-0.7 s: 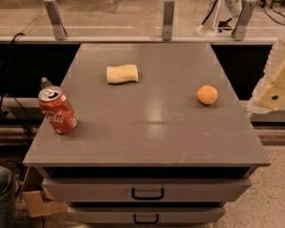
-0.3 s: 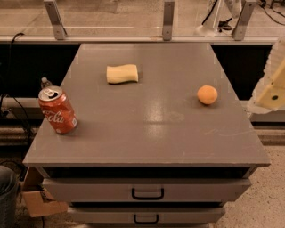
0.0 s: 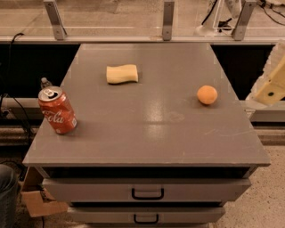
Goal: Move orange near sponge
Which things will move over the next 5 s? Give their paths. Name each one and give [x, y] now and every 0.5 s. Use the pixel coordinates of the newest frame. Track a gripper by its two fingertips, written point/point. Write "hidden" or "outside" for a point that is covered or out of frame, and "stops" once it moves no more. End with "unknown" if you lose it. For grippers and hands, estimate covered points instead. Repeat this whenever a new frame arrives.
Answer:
orange: [207, 95] [207, 95] [207, 95] [207, 95] [207, 95] [207, 92] [206, 84] [205, 75] [201, 72] [191, 72] [171, 72]
robot gripper: [250, 104]/[283, 40] [243, 101]/[275, 39] [229, 104]/[256, 51] [211, 108]/[234, 66] [202, 112]/[220, 76] [197, 110]/[211, 80] [197, 98]/[207, 74] [198, 86]/[203, 68] [194, 81]/[198, 65] [185, 80]/[188, 64] [166, 81]/[167, 65]

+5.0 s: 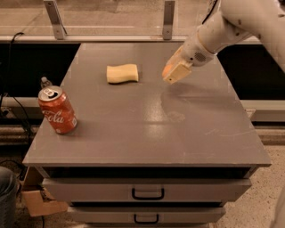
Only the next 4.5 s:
orange: [171, 72] [158, 73] [151, 73] [147, 73] [142, 73] [142, 73] [142, 75] [143, 76] stops
robot gripper: [166, 81]/[167, 65] [154, 81]/[154, 66] [147, 81]/[147, 66] [143, 81]/[143, 66] [138, 81]/[138, 65] [138, 83]/[138, 65] [138, 90]/[139, 62] [141, 94]/[142, 55] [147, 90]/[150, 48] [153, 86]/[158, 42]

